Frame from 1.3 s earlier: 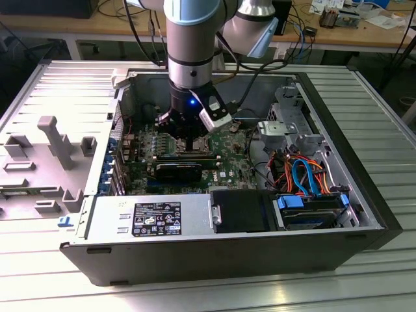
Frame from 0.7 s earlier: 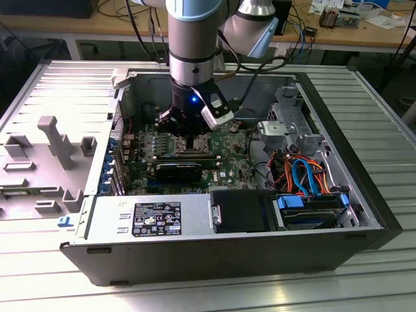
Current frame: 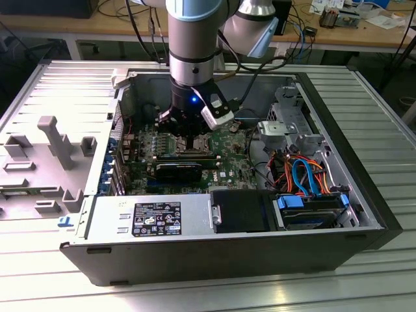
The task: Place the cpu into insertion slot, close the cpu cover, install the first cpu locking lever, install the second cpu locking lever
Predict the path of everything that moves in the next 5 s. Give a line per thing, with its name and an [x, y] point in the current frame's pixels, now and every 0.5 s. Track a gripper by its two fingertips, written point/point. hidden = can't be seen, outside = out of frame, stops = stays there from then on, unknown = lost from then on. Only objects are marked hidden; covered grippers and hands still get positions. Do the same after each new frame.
gripper: [190, 145]/[189, 145] [190, 145]/[189, 145] [189, 145]/[189, 145] [185, 147]/[184, 147] [180, 149]/[180, 149] [178, 151]/[178, 151] [177, 153]/[177, 153] stops

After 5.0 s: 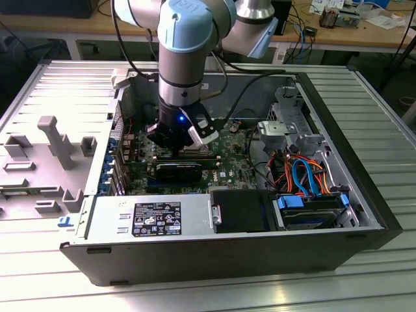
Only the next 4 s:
gripper: [175, 155]/[175, 155] [175, 154]/[175, 154] [174, 152]/[174, 152] [174, 152]/[173, 152] [173, 152]/[173, 152] [173, 153]/[173, 153] [173, 153]/[173, 153] [173, 148]/[173, 148] [173, 147]/[173, 147]

